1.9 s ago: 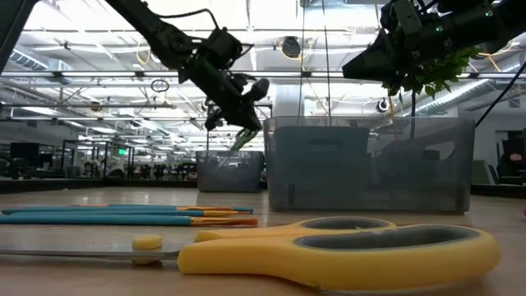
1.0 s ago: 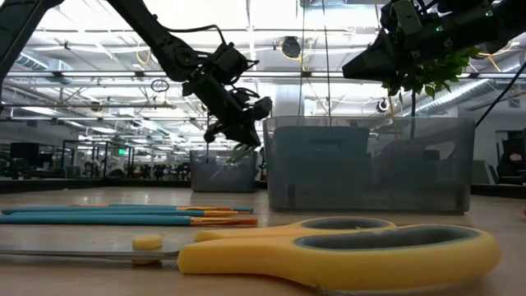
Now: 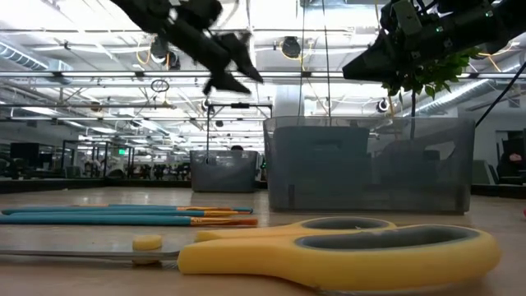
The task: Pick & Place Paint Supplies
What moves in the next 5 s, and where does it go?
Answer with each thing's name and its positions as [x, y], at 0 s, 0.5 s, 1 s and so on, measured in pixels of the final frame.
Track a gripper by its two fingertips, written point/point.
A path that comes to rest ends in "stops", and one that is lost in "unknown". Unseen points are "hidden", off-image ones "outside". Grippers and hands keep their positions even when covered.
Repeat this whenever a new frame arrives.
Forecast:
blue paint bottle: hidden hidden hidden hidden hidden hidden hidden hidden [7, 115] [258, 39] [299, 16]
robot's left gripper: [251, 93]/[262, 82] [132, 78]/[134, 63] outside outside outside outside outside outside [49, 147]/[26, 143] [274, 26]/[272, 16] [306, 4]/outside
robot's right gripper: [342, 73]/[343, 77] [342, 73]/[343, 77] [342, 72]/[343, 76] [342, 72]/[343, 77] [342, 72]/[342, 76] [342, 66]/[342, 70] [342, 66]/[342, 70] [342, 66]/[342, 70] [341, 64]/[342, 69] [342, 60]/[342, 65] [326, 57]/[325, 64]

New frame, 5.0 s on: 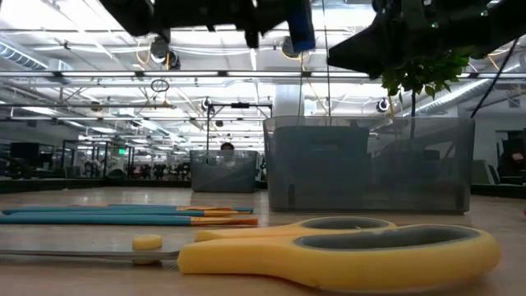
blue paint bottle: [299, 16] [304, 26] [305, 27] [306, 24] [308, 19] [306, 19] [302, 26] [298, 60] [294, 66] stops
robot's left gripper: [306, 4]/outside [311, 14]/[313, 1] [310, 20]/[312, 7] [279, 4]/outside [305, 32]/[313, 6] [310, 39]/[316, 25] [303, 31]/[306, 24] [300, 70]/[303, 66] [297, 79]/[300, 75] [296, 79]/[300, 76] [291, 83]/[296, 77]
robot's right gripper: [326, 57]/[325, 64] [301, 57]/[302, 67] [302, 57]/[301, 61] [304, 48]/[303, 52] [305, 44]/[304, 49] [305, 47]/[304, 52] [309, 76]/[313, 86] [315, 30]/[320, 46] [293, 38]/[298, 50] [294, 48]/[299, 55] [294, 48]/[296, 52]

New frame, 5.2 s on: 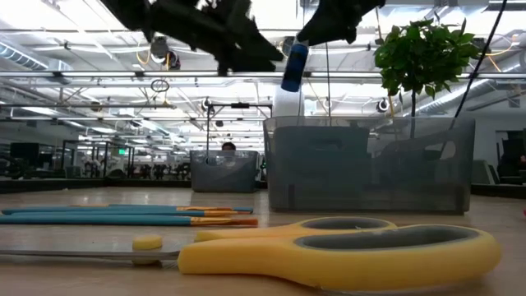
blue paint bottle: [296, 62] [311, 90] hidden hidden hidden hidden hidden hidden hidden hidden hidden
robot's left gripper: [275, 69]/[283, 59] [245, 61]/[250, 48] [230, 86]/[238, 74] [230, 87]/[237, 75] [230, 87]/[237, 75] [230, 87]/[237, 75] [230, 87]/[238, 75] [226, 96]/[235, 80] [164, 65]/[141, 33] outside outside
robot's right gripper: [299, 43]/[302, 47] [311, 72]/[314, 75] [292, 129]/[296, 130] [285, 154]/[288, 154] [285, 154]/[291, 155] [294, 102]/[299, 106] [344, 38]/[344, 50] [373, 36]/[365, 51] [386, 29]/[375, 44] [384, 18]/[373, 34] [383, 14]/[372, 30]

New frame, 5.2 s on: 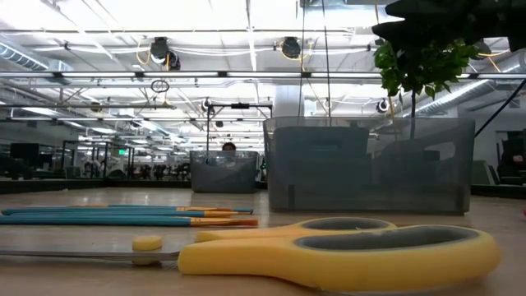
brown paint bottle: hidden hidden [153, 38] [208, 48] [240, 57] [247, 60] [269, 48] [294, 38] [318, 28] [322, 27] [311, 34]
robot's left gripper: outside outside [49, 34]/[31, 11] [217, 28]/[213, 19] [233, 49]/[230, 41] [238, 45]/[236, 38] [241, 49]/[237, 32] [235, 53]/[229, 24] [259, 51]/[253, 25] [206, 74]/[200, 52] [199, 66]/[191, 44]
robot's right gripper: [383, 14]/[372, 30] [383, 14]/[372, 30] [382, 3]/[371, 20] [350, 3]/[343, 20] [269, 44]/[269, 65] [241, 86]/[245, 95] [286, 71]/[288, 74] [327, 42]/[328, 48] [314, 47]/[313, 53] [314, 48]/[314, 54] [301, 47]/[301, 53]

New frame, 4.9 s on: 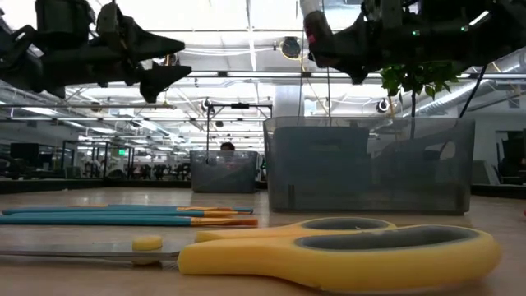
brown paint bottle: [317, 30] [292, 39] [271, 41] [264, 45] [264, 45] [262, 47] [259, 82] stops
robot's left gripper: [192, 69]/[184, 46] [236, 58]/[232, 37] [273, 53]/[271, 31] [280, 49]/[277, 26] [279, 44]/[278, 35] [277, 47]/[276, 36] [273, 86]/[274, 79] stops
robot's right gripper: [307, 52]/[307, 57] [277, 58]/[278, 64] [253, 59]/[254, 66] [251, 64]/[252, 71] [251, 65]/[252, 72] [284, 73]/[285, 86] [307, 8]/[305, 28] outside/[274, 10] [249, 53]/[252, 64] [255, 73]/[259, 82] [250, 66]/[255, 77]

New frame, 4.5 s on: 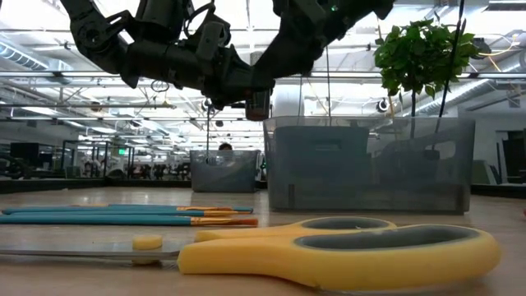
brown paint bottle: [258, 86] [258, 86] [258, 86] [264, 74] [275, 55] [302, 62] [323, 110] [333, 145] [335, 158] hidden hidden
robot's left gripper: [272, 89]/[274, 83] [272, 89]/[274, 83] [272, 90]/[274, 83] [270, 96]/[273, 81] [244, 50]/[241, 23] [196, 46]/[188, 25] [175, 68]/[169, 47] [175, 71]/[169, 49] stops
robot's right gripper: [255, 73]/[259, 82] [250, 66]/[255, 77] [252, 69]/[254, 75] [251, 68]/[253, 73] [263, 44]/[264, 50] [298, 36]/[301, 40] [321, 99]/[324, 100] [325, 131]/[328, 133] [319, 148]/[322, 148] [321, 150]/[324, 150] [321, 155]/[324, 154]

